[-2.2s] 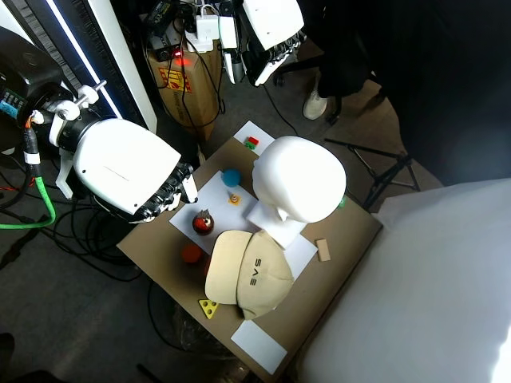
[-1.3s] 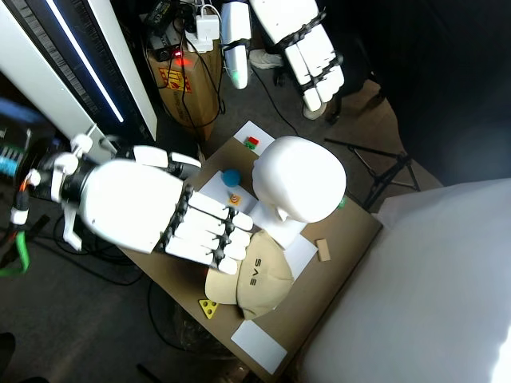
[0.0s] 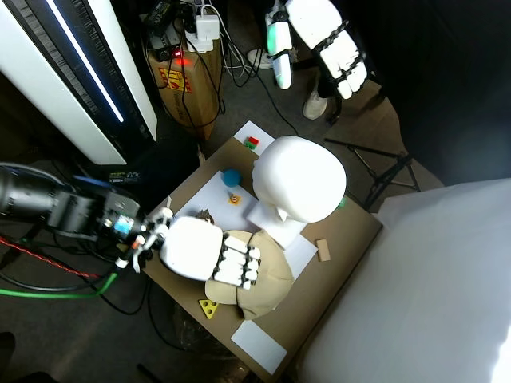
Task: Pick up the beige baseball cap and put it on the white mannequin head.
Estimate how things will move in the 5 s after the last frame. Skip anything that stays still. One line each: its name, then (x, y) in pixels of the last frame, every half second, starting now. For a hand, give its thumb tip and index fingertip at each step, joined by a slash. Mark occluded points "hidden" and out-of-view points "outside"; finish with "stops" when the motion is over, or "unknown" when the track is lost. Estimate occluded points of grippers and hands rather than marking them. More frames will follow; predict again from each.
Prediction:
beige baseball cap: (249, 273) (249, 273) (249, 273) (248, 272) (246, 272) (249, 272) (258, 275) (273, 280) (305, 280) (351, 249) (357, 196)
left robot hand: (229, 247)/(259, 253) (230, 262)/(260, 267) (234, 263)/(263, 268) (236, 264)/(260, 265) (237, 265)/(255, 262) (243, 265)/(259, 263) (258, 266)/(277, 268) (281, 263)/(301, 265) (320, 250)/(341, 252) (367, 208)/(389, 204) (358, 154)/(378, 142)
right robot hand: (284, 89)/(347, 97) (274, 94)/(329, 106) (273, 101)/(325, 111) (276, 101)/(326, 109) (279, 99)/(327, 105) (281, 97)/(328, 103) stops

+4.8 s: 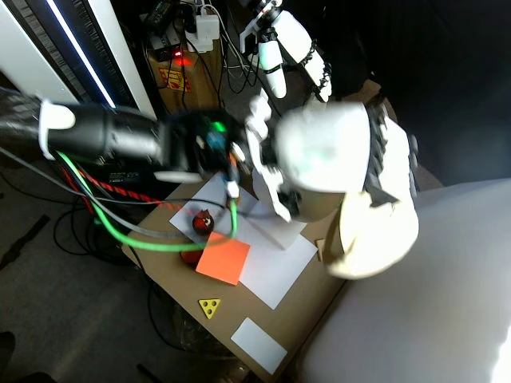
beige baseball cap: (370, 207) (337, 178) (318, 170) (303, 170) (296, 168) (298, 168) (297, 168) (293, 169) (290, 169) stops
left robot hand: (383, 166)/(406, 153) (320, 136)/(337, 125) (289, 131)/(303, 122) (269, 137)/(283, 129) (261, 138)/(273, 131) (262, 139)/(275, 132) (262, 139)/(275, 132) (245, 139)/(266, 125) (231, 133)/(252, 122) (218, 126)/(239, 120) (211, 155)/(226, 156)
right robot hand: (280, 97)/(325, 101) (280, 97)/(326, 102) (279, 97)/(326, 103) (277, 98)/(325, 104) (278, 97)/(326, 103) (277, 97)/(325, 103) (276, 97)/(324, 103) (275, 98)/(323, 103) (286, 97)/(337, 99) (300, 95)/(354, 95) (290, 88)/(329, 87)

